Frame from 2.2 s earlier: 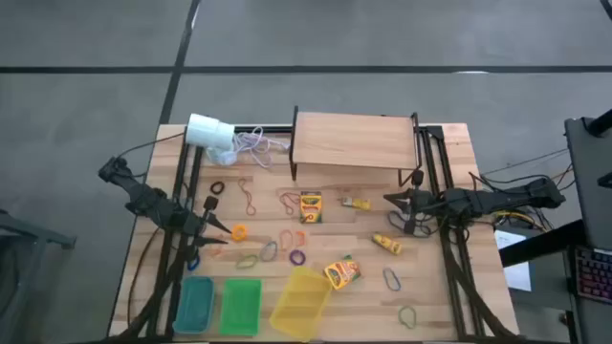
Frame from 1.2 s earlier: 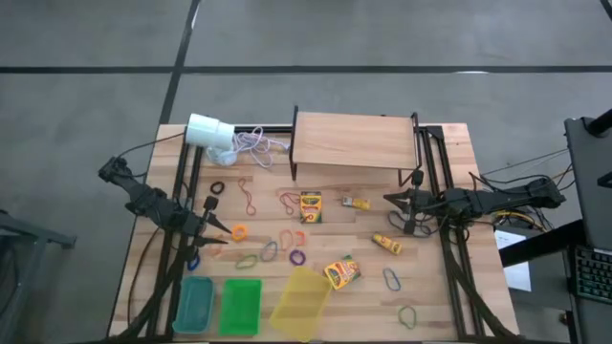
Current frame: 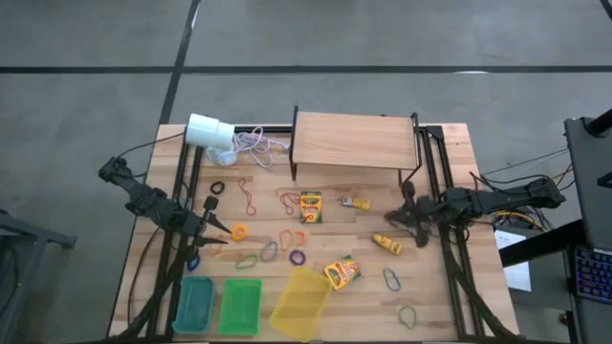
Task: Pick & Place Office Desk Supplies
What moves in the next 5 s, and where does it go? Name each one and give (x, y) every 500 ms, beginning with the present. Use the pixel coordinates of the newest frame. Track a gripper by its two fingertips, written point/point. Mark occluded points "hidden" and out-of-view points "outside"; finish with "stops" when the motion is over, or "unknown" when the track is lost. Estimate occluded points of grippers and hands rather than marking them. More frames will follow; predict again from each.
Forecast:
robot's left gripper: (232, 234)/(229, 244) (232, 234)/(229, 244) (232, 234)/(229, 244) (232, 234)/(229, 243) (235, 223)/(232, 233) (242, 214)/(242, 224) (249, 183)/(252, 189) (247, 175)/(252, 177) (246, 188)/(252, 189) (244, 196)/(251, 196) (244, 200)/(252, 200)
robot's right gripper: (386, 222)/(386, 222) (393, 237)/(393, 237) stops

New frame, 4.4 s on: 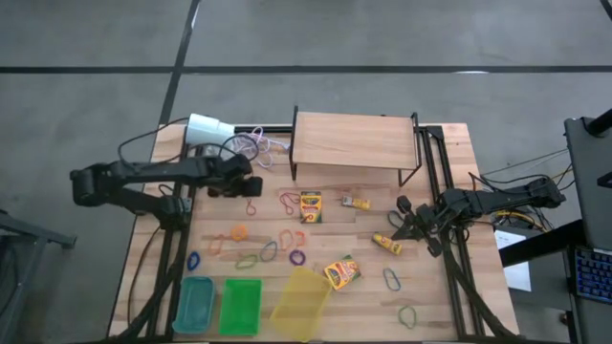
red rubber band: (247, 197) (247, 197) (247, 197) (247, 197) (249, 196) (254, 197) (255, 208) (250, 228) (236, 253) (217, 270) (205, 283)
robot's left gripper: (244, 194)/(251, 194) (244, 199)/(252, 199) (245, 200)/(249, 200) (248, 200)/(248, 200) (250, 188)/(250, 188) (256, 187)/(256, 187) (257, 201)/(257, 201) (253, 230)/(253, 230) (235, 251)/(235, 251) (212, 277)/(212, 277) (192, 292)/(192, 292)

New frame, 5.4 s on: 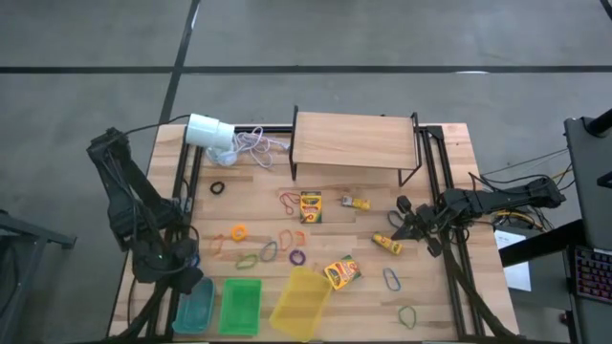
robot's left gripper: (190, 293)/(190, 293) (194, 295)/(195, 296) (200, 292)/(201, 292) (203, 291)/(203, 291) (200, 291)/(200, 291) (194, 293)/(194, 293) (192, 291)/(193, 292) (192, 289)/(198, 293) (199, 287)/(206, 291) (195, 287)/(204, 289) (194, 291)/(203, 291)

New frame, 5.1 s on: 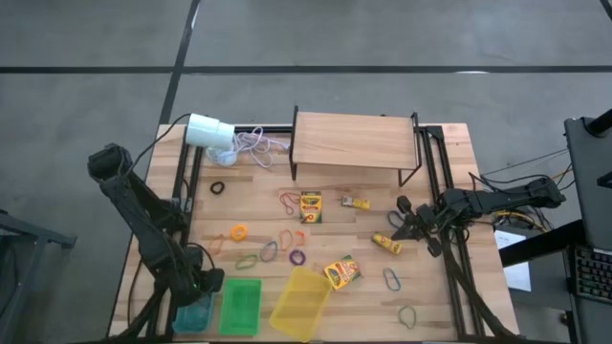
robot's left gripper: (192, 290)/(202, 291) (187, 282)/(197, 282) (193, 286)/(202, 287) (197, 251)/(206, 253) (212, 234)/(221, 238) (217, 247)/(225, 249) (216, 246)/(224, 249) (219, 247)/(222, 248) (221, 249)/(222, 249) (217, 248)/(217, 248) (215, 252)/(215, 252)

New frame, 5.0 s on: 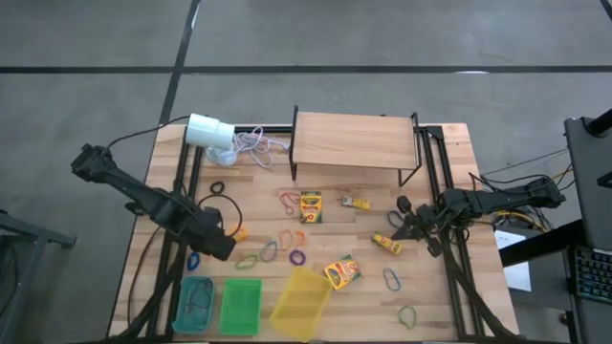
robot's left gripper: (215, 252)/(215, 252) (204, 279)/(204, 279) (201, 295)/(201, 295) (200, 297)/(201, 298) (200, 298)/(200, 298) (197, 301)/(202, 302) (187, 306)/(193, 307) (188, 304)/(195, 305) (194, 300)/(201, 301) (196, 296)/(203, 298) (191, 293)/(198, 294)

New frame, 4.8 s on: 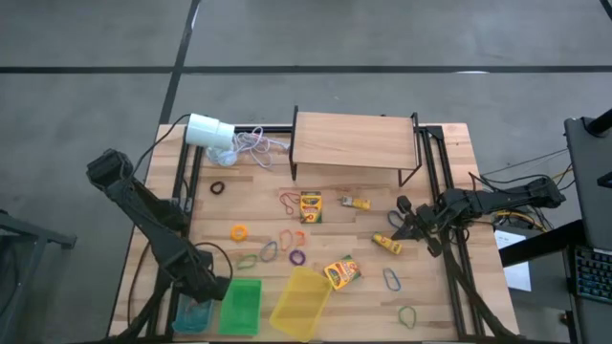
robot's left gripper: (194, 295)/(201, 297) (185, 285)/(192, 286) (196, 291)/(202, 293) (211, 260)/(217, 263) (225, 251)/(230, 254) (241, 245)/(245, 249) (244, 250)/(247, 255) stops

